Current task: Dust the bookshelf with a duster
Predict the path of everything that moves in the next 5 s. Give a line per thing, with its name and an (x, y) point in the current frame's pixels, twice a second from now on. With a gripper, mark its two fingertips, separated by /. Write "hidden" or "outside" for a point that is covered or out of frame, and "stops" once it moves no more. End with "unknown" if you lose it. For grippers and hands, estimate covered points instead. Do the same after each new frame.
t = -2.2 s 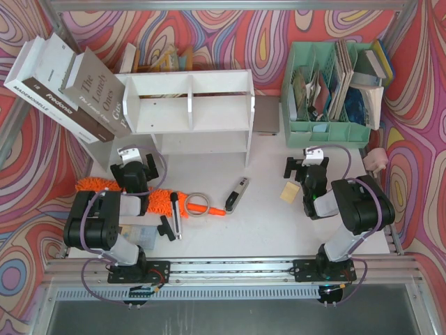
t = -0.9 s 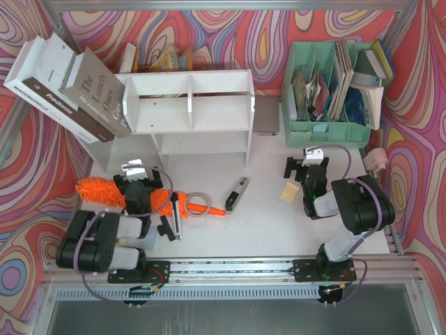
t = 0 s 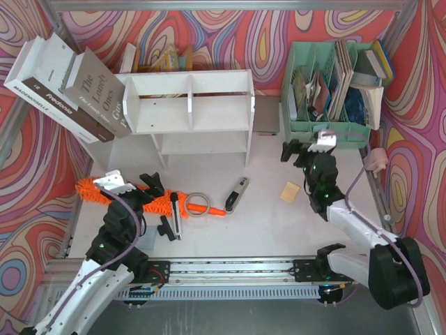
robot's left gripper: (132, 180)/(156, 173) (119, 192)/(139, 175) (134, 199)/(157, 186) (156, 217)/(179, 211) (167, 222)/(182, 219) (171, 223)/(186, 220) (172, 222)/(184, 220) (172, 220)/(182, 219) (174, 221)/(181, 219) (171, 218)/(178, 216) (174, 207)/(181, 206)
robot's right gripper: (286, 142)/(309, 144) (284, 153)/(305, 160) (248, 177)/(270, 173) (248, 189)/(269, 184) stops

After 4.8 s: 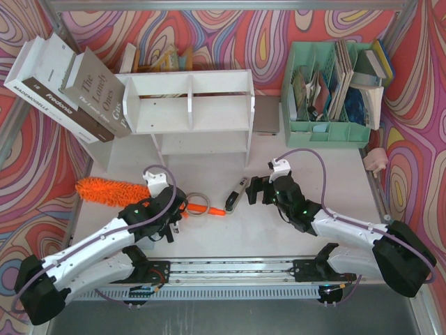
black and white box cutter: (173, 210) (188, 203) (228, 208) (251, 217) stops
robot's left gripper: (172, 212)/(179, 210) (186, 203)/(194, 203) (229, 204)/(236, 207) (249, 217)/(256, 220) (250, 220)/(257, 223) (249, 218)/(259, 221) (237, 206)/(256, 211) (201, 205)/(222, 211) (195, 207)/(211, 213) (200, 209)/(212, 215) (203, 210)/(211, 214)
robot's right gripper: (247, 188)/(268, 184) (252, 183)/(273, 180) (266, 179)/(289, 183) (277, 180)/(300, 188) (278, 179)/(301, 187) (278, 179)/(301, 187) (276, 179)/(299, 186) (273, 179)/(296, 185) (272, 180)/(295, 185) stops

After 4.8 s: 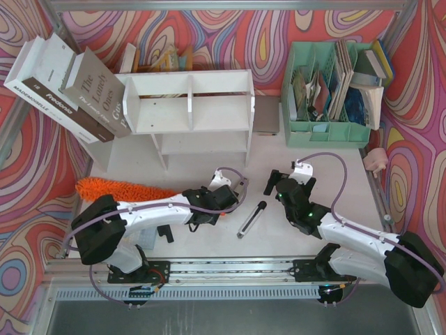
beige tape ring: (197, 204) (197, 205) (196, 205) (201, 224) (200, 232) (199, 237) stops
robot's left gripper: (202, 210)/(212, 215) (206, 212)/(210, 214) (206, 209)/(208, 210) (214, 219)/(216, 220) (216, 227)/(219, 228) (214, 233)/(220, 235) (195, 216)/(220, 220) (148, 207)/(175, 202) (142, 199)/(169, 193) (134, 204)/(159, 192) (131, 209)/(153, 194)
robot's right gripper: (270, 180)/(293, 185) (270, 180)/(293, 185) (270, 180)/(293, 185) (270, 180)/(293, 185) (270, 180)/(293, 185) (270, 180)/(293, 184) (253, 181)/(276, 178) (222, 203)/(239, 185) (199, 212)/(212, 191) (188, 216)/(198, 197) (182, 212)/(188, 199)

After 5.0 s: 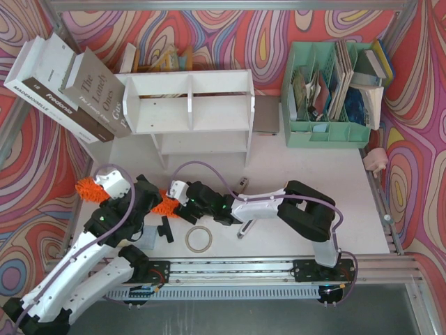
orange duster: (151, 199) (151, 199) (151, 199) (152, 198) (153, 197) (153, 196) (153, 196) (152, 197) (147, 199) (141, 203) (137, 206)
robot's left gripper: (131, 209)/(153, 193) (131, 212)/(152, 195) (127, 214)/(147, 196) (120, 219)/(138, 199) (118, 222)/(132, 199) (137, 212)/(148, 189) (142, 214)/(149, 192) (146, 203)/(151, 184) (150, 202)/(152, 189) (144, 198)/(144, 198) (140, 201)/(140, 199)
robot's right gripper: (182, 212)/(189, 199) (184, 212)/(189, 200) (187, 211)/(189, 205) (187, 210)/(189, 204) (184, 204)/(185, 198) (182, 207)/(184, 201) (183, 207)/(184, 201) (182, 209)/(184, 202) (178, 211)/(180, 205) (177, 214)/(179, 208) (174, 215)/(176, 208)

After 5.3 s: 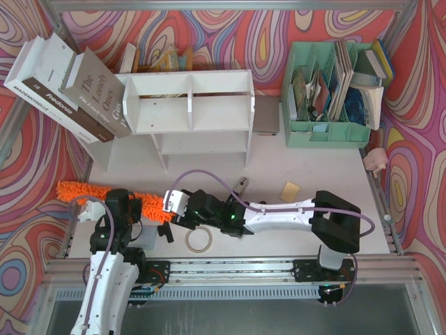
orange duster: (136, 206) (135, 204) (134, 204) (128, 200) (126, 198) (126, 198) (129, 199) (130, 199) (129, 198) (129, 197) (134, 194)
robot's left gripper: (140, 201)/(140, 199) (139, 201)/(139, 198) (138, 201)/(139, 198) (137, 198)/(138, 195) (138, 197)/(139, 194) (138, 197)/(139, 194) (140, 199)/(141, 196) (140, 198)/(141, 194) (140, 195)/(140, 192) (139, 195)/(140, 192) (129, 208)/(134, 184)
robot's right gripper: (178, 216)/(182, 203) (183, 220)/(188, 204) (186, 222)/(191, 206) (187, 223)/(191, 209) (188, 224)/(192, 211) (188, 223)/(193, 210) (182, 223)/(188, 204) (181, 226)/(191, 200) (183, 221)/(190, 204) (185, 217)/(187, 211) (190, 216)/(193, 210)

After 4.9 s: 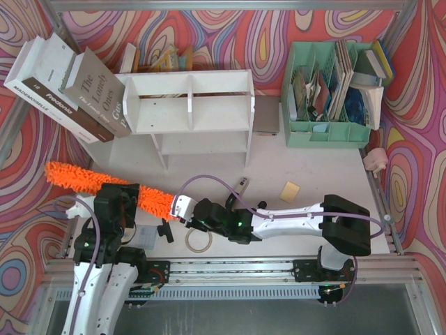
orange duster: (132, 195) (138, 190) (139, 191) (128, 160) (117, 144) (128, 164) (130, 142) (123, 137) (125, 137) (128, 137) (140, 149)
robot's left gripper: (134, 206)/(138, 186) (96, 215)/(103, 191) (76, 227)/(93, 205) (74, 224)/(95, 204) (75, 222)/(96, 201) (76, 221)/(97, 201) (79, 219)/(101, 199) (86, 215)/(110, 197) (86, 214)/(110, 198) (84, 215)/(108, 198) (83, 216)/(106, 198)
robot's right gripper: (188, 217)/(191, 210) (196, 215)/(199, 209) (199, 214)/(202, 208) (195, 191)/(199, 184) (188, 181)/(193, 174) (196, 189)/(199, 182) (199, 166)/(202, 159) (195, 158)/(198, 151) (207, 176)/(210, 169) (201, 166)/(205, 159) (203, 166)/(206, 159)

